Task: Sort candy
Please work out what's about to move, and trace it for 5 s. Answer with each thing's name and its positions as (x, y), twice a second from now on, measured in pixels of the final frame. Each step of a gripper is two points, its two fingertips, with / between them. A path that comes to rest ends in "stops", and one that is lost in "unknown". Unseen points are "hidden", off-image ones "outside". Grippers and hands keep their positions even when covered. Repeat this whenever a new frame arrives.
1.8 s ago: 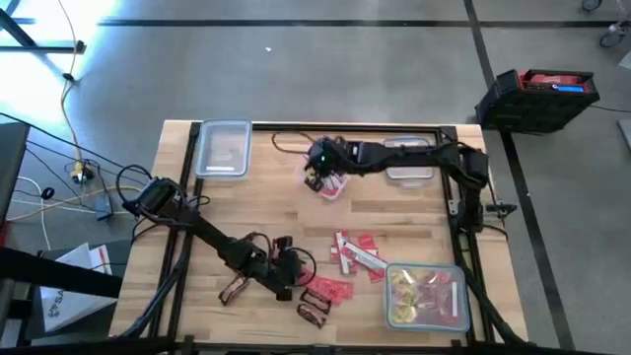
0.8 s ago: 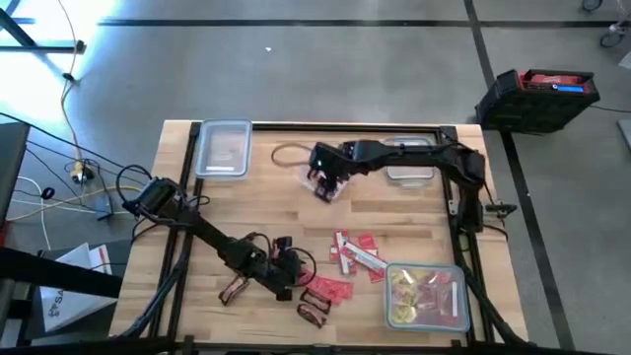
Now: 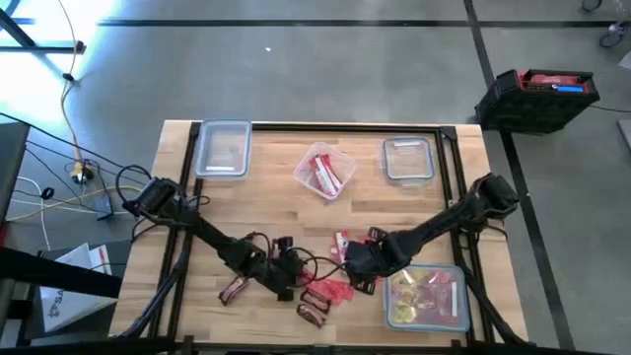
red and white candy bar: (345, 252) (345, 252) (342, 242) (342, 236) stops
red and white candy bar: (354, 253) (353, 253) (353, 242) (354, 237) stops
red candy bar: (371, 258) (371, 257) (373, 250) stops
right gripper: (359, 269)/(368, 253) (359, 262)/(366, 249) (359, 251)/(363, 245) (347, 236)/(352, 229) (329, 202)/(335, 196) (319, 180)/(326, 175) (317, 180)/(329, 174) (331, 193)/(345, 184) (341, 225)/(356, 217) (337, 243)/(355, 236) (333, 241)/(352, 236)

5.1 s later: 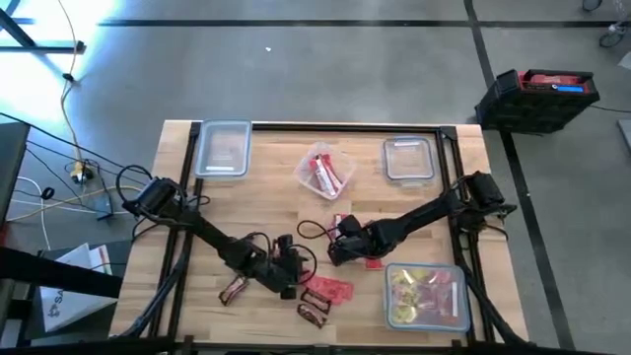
red and white candy bar: (342, 234) (343, 233) (345, 231) hidden (321, 172) stops
right gripper: (333, 241)/(351, 236) (339, 239)/(348, 236) (341, 237)/(349, 234) (335, 219)/(343, 216) (322, 180)/(330, 177) (319, 183)/(333, 177) (333, 191)/(346, 182) (353, 236)/(361, 220) (356, 238)/(362, 222) (358, 233)/(361, 225) (352, 227)/(356, 219)

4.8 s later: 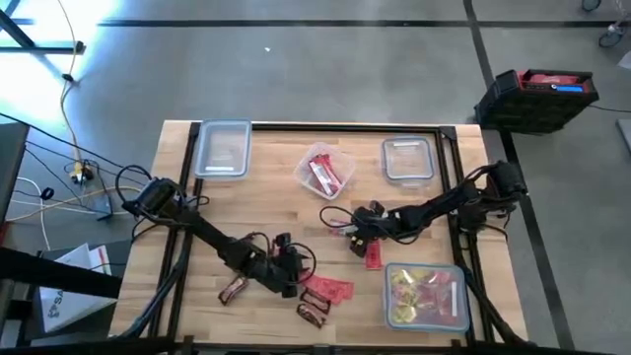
red and white candy bar: (353, 228) hidden hidden (322, 178) (320, 182) stops
red candy bar: (373, 246) (373, 246) (373, 246) (373, 246) (373, 246) (373, 246) (373, 246) (371, 245) (370, 244) (341, 205) (325, 180)
right gripper: (359, 233)/(362, 224) (343, 219)/(347, 211) (328, 199)/(333, 191) (319, 183)/(326, 174) (325, 196)/(336, 185) (343, 221)/(358, 212) (362, 247)/(381, 240) (364, 242)/(376, 238) (364, 239)/(373, 237) (335, 202)/(344, 198) (318, 180)/(328, 174)

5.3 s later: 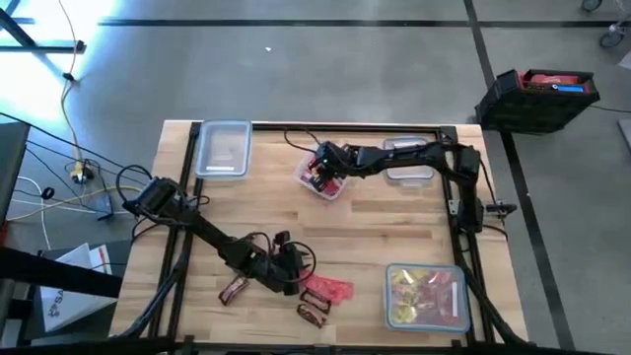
red candy bar: (321, 287) (321, 287) (323, 289) (324, 292) (324, 288) (321, 273) (319, 258) (318, 252) (318, 250) (318, 249) (315, 231)
red candy bar: (330, 288) (330, 288) (331, 288) (330, 291) (328, 287) (325, 273) (323, 258) (321, 251) stops
left gripper: (301, 279)/(304, 269) (301, 279)/(304, 269) (300, 287)/(304, 272) (304, 295)/(309, 277) (308, 295)/(312, 277) (308, 283)/(309, 266) (308, 270)/(306, 256) (309, 264)/(305, 251) (309, 261)/(305, 250) (309, 258)/(306, 250) (308, 239)/(304, 231)
right gripper: (318, 178)/(329, 172) (317, 188)/(332, 180) (330, 249)/(343, 240) (333, 280)/(345, 267) (334, 294)/(344, 279) (335, 295)/(345, 281) (335, 296)/(345, 282) (334, 297)/(344, 282) (333, 298)/(342, 283) stops

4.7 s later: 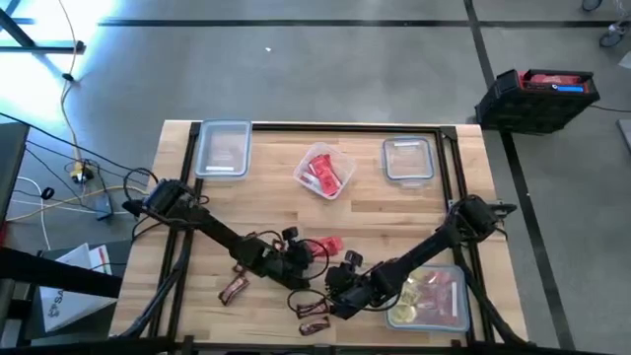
red candy bar: (318, 248) (312, 219) (311, 187) (319, 171) stops
red candy bar: (320, 248) (319, 247) (318, 247) (318, 247) (318, 247) (318, 247) (318, 247) (318, 246) (317, 246) (317, 246) (318, 216)
left gripper: (309, 257)/(306, 249) (307, 226)/(303, 219) (309, 194)/(305, 187) (315, 180)/(311, 173) (315, 183)/(310, 170) (310, 194)/(304, 178) (293, 225)/(288, 210) (279, 250)/(277, 235) stops
right gripper: (330, 299)/(340, 284) (327, 298)/(337, 283) (324, 298)/(334, 283) (324, 297)/(334, 282) (324, 296)/(334, 281) (322, 293)/(332, 278) (321, 283)/(330, 267) (322, 270)/(327, 253) (323, 258)/(325, 241) (324, 249)/(323, 237) (326, 218)/(323, 210)

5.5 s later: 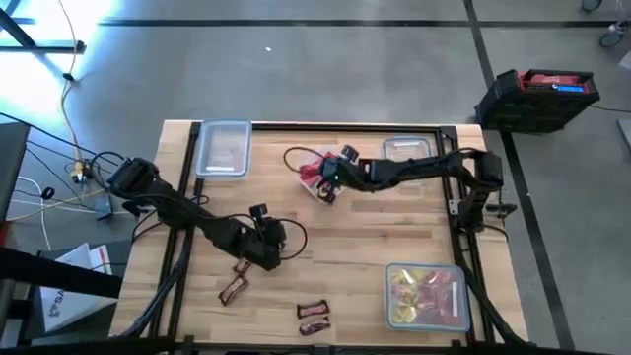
small clear plastic lid: (408, 160) (408, 160) (408, 160) (408, 160) (408, 160) (408, 160) (409, 159) (409, 158) (403, 158) (384, 155) (363, 152)
left gripper: (276, 251)/(274, 236) (276, 251)/(274, 236) (277, 251)/(275, 236) (278, 251)/(276, 236) (279, 251)/(277, 236) (279, 251)/(277, 236) (279, 251)/(277, 236) (279, 251)/(277, 236) (279, 251)/(277, 236) (283, 245)/(281, 229) (291, 233)/(288, 217)
right gripper: (327, 173)/(324, 165) (327, 179)/(328, 167) (346, 185)/(350, 172) (370, 191)/(377, 179) (387, 195)/(398, 182) (382, 186)/(394, 172) (383, 178)/(392, 169) (385, 172)/(390, 167) (382, 172)/(386, 168) (375, 170)/(379, 165) (365, 167)/(369, 162)

